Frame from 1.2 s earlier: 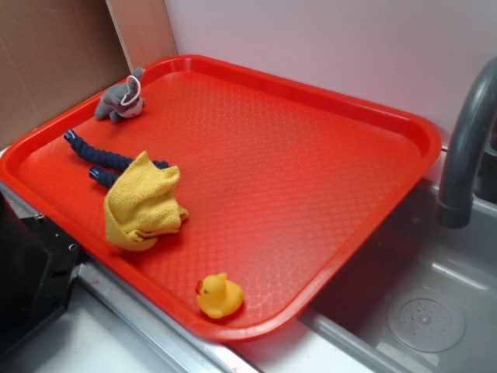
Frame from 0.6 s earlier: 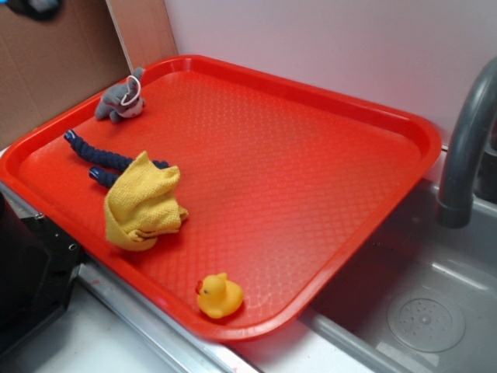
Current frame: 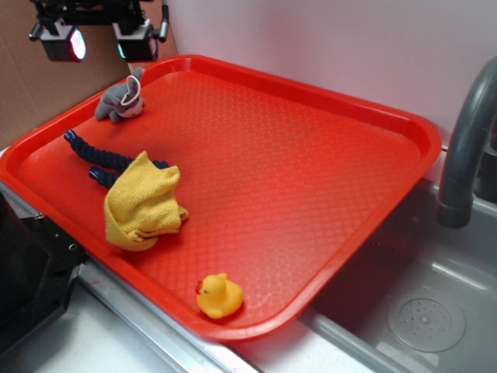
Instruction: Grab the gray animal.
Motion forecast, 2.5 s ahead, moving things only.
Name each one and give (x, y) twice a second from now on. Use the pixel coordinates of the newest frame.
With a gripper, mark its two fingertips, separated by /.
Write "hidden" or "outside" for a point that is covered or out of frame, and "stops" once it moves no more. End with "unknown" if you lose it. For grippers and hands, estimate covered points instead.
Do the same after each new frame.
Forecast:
gray plush animal: (121, 99) (121, 99) (121, 99) (123, 99) (124, 71) (135, 15)
robot's right gripper: (79, 61)/(138, 60) (58, 67)/(117, 47) (83, 71)/(135, 47) (102, 117)/(146, 97) (110, 107)/(146, 101) (129, 18)/(173, 10)

